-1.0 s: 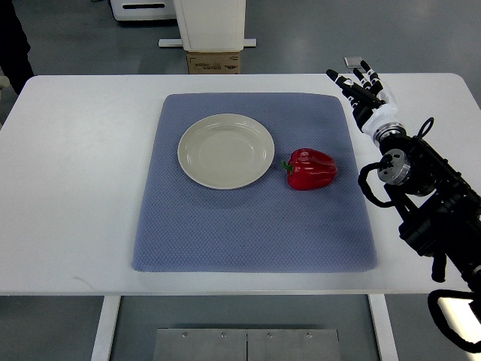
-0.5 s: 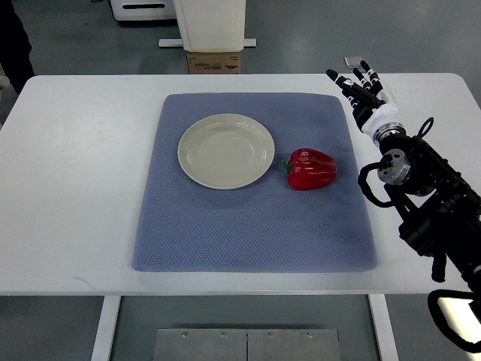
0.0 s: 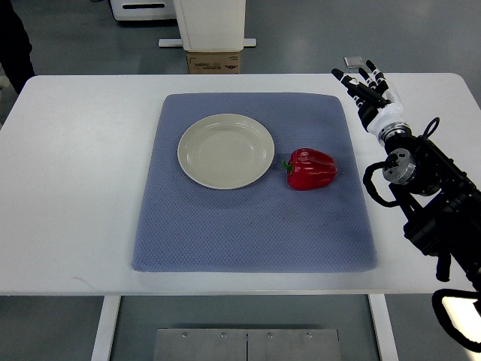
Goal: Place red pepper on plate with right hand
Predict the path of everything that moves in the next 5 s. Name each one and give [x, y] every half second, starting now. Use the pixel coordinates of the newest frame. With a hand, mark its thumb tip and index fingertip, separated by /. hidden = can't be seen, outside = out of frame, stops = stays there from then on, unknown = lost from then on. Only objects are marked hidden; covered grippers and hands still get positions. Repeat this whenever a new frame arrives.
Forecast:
five-fingered robot hand: [334, 71]/[368, 62] [340, 69]/[374, 62] [337, 70]/[370, 63] [326, 83]/[355, 65] [317, 107]/[333, 73] [308, 130]/[312, 80] [310, 157]/[299, 96] [320, 174]/[299, 115] [314, 183]/[288, 132] [314, 186]/[290, 141] [312, 187]/[291, 149]

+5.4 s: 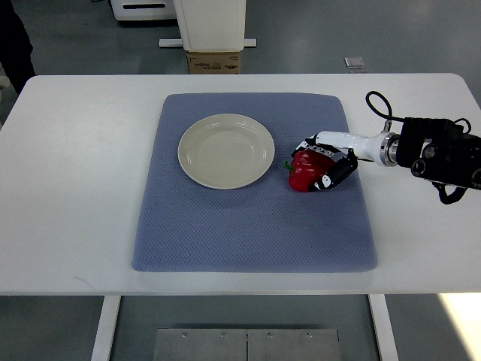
red bell pepper: [312, 171] [296, 133] [244, 112] [217, 119] [219, 129] [224, 145] [229, 150] [233, 152] stops
five-fingered robot hand: [311, 188]/[292, 155] [294, 150]/[278, 115] [240, 131]/[226, 94] [213, 138]/[200, 100] [215, 148]/[203, 110] [219, 163]/[208, 127] [223, 168]/[213, 131] [229, 172]/[219, 112] [214, 137]/[215, 76] [233, 102]/[248, 54] [273, 67]/[304, 41]

